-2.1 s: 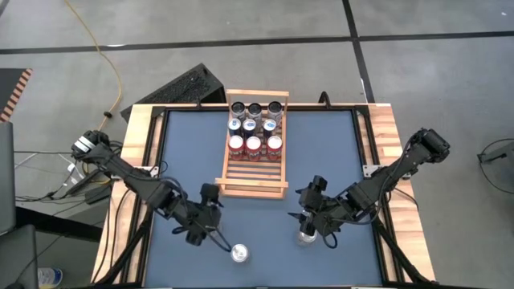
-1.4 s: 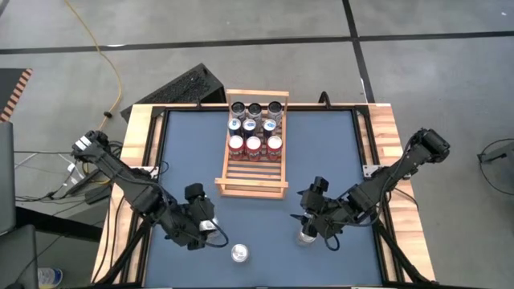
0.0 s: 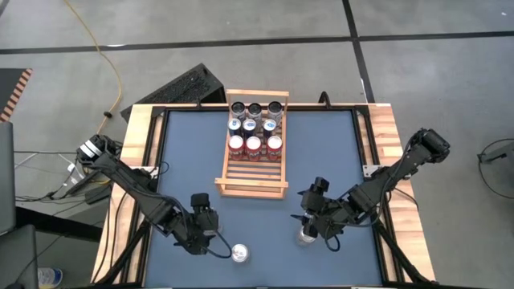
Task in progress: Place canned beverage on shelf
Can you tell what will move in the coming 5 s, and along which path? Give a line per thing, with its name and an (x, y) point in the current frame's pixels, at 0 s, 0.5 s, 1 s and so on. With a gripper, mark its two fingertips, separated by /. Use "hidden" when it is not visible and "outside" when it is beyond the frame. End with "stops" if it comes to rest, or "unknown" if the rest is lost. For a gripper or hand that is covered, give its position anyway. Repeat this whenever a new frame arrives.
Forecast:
silver and pink can: (210, 229) (210, 229) (210, 229) (210, 229) (210, 229) hidden hidden hidden (205, 230) (211, 218) (220, 197)
robot's left gripper: (216, 215)/(216, 235) (216, 217)/(216, 230) (215, 216)/(215, 229) (215, 221)/(213, 238) (214, 221)/(212, 241) (212, 220)/(210, 240) (209, 216)/(209, 237) (207, 216)/(208, 236) (205, 217)/(205, 236) (211, 218)/(210, 235) (218, 195)/(215, 213)

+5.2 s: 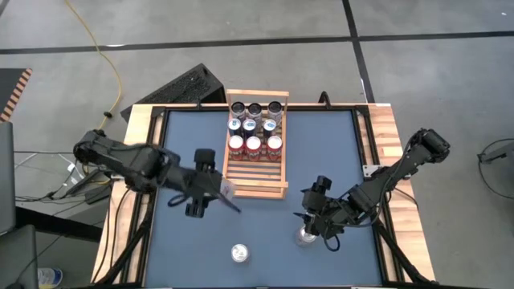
silver and pink can: (224, 189) (228, 166) (230, 158) (234, 164) stops
robot's left gripper: (222, 178)/(219, 197) (230, 144)/(226, 161) (232, 146)/(225, 161) (237, 154)/(229, 168) (241, 156)/(234, 169) (241, 157)/(234, 170) (241, 160)/(234, 172) (239, 159)/(232, 171) (239, 158)/(232, 171) (240, 155)/(232, 172) (244, 143)/(238, 162)

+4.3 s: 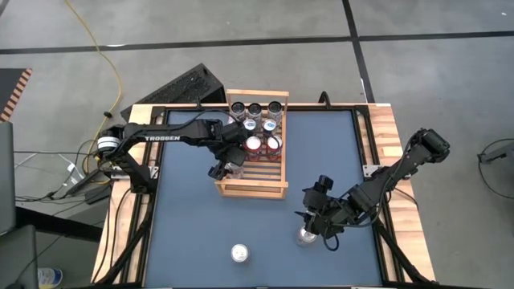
silver and pink can: (306, 235) (306, 235) (306, 235) (306, 235) (306, 235) (306, 235) (305, 235) hidden hidden (293, 235) (287, 231)
robot's left gripper: (240, 156)/(232, 172) (244, 150)/(236, 168) (241, 144)/(235, 165) (231, 207)/(219, 230) (228, 230)/(224, 255) (226, 233)/(222, 258) (227, 231)/(223, 256) (226, 230)/(222, 255) (229, 224)/(225, 249) stops
robot's right gripper: (297, 211)/(302, 192) (296, 211)/(303, 192) (301, 221)/(303, 201) (308, 236)/(308, 214) (301, 235)/(301, 212) (310, 242)/(309, 221) (307, 243)/(303, 223) (289, 230)/(295, 215) (279, 235)/(281, 216) (305, 243)/(308, 225) (295, 241)/(300, 224)

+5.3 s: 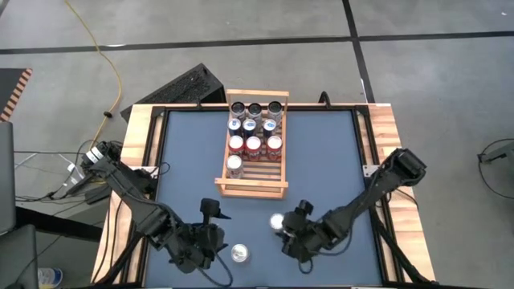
silver and pink can: (278, 224) (260, 224) (253, 228) (253, 229) (254, 227) (254, 226) (254, 226) (257, 224) (262, 222) (265, 219) (261, 223)
robot's left gripper: (232, 220)/(229, 244) (235, 213)/(232, 238) (239, 211)/(228, 230) (250, 211)/(238, 229) (240, 214)/(230, 233) (230, 218)/(224, 240) (227, 220)/(221, 243) (227, 220)/(222, 242) (227, 219)/(222, 241) (229, 221)/(225, 245) (235, 221)/(228, 247)
robot's right gripper: (280, 234)/(286, 218) (273, 231)/(279, 215) (275, 235)/(280, 219) (277, 233)/(283, 217) (276, 235)/(282, 219) (265, 228)/(270, 212) (253, 232)/(258, 216) (254, 234)/(259, 218) (259, 229)/(263, 218) (265, 223)/(270, 212) (266, 227)/(272, 214)

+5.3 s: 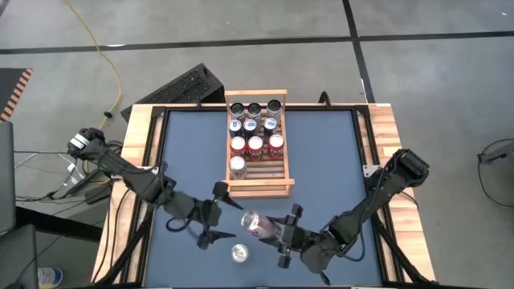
silver and pink can: (259, 226) (256, 223) (256, 223) (256, 224) (255, 224) (254, 223) (253, 216) (254, 205) (256, 184) (257, 164) (259, 161)
robot's left gripper: (244, 211)/(236, 236) (249, 205)/(242, 229) (252, 209)/(244, 232) (255, 213)/(245, 235) (256, 214)/(247, 236) (256, 215)/(248, 235) (255, 213)/(247, 232) (254, 189)/(248, 210) (252, 154)/(248, 174) (260, 152)/(256, 170) (259, 151)/(255, 168)
robot's right gripper: (262, 233)/(266, 219) (259, 230)/(263, 217) (258, 231)/(262, 217) (258, 231)/(262, 217) (256, 231)/(260, 217) (256, 231)/(259, 217) (258, 239)/(262, 218) (279, 231)/(285, 212) (285, 226)/(293, 209) stops

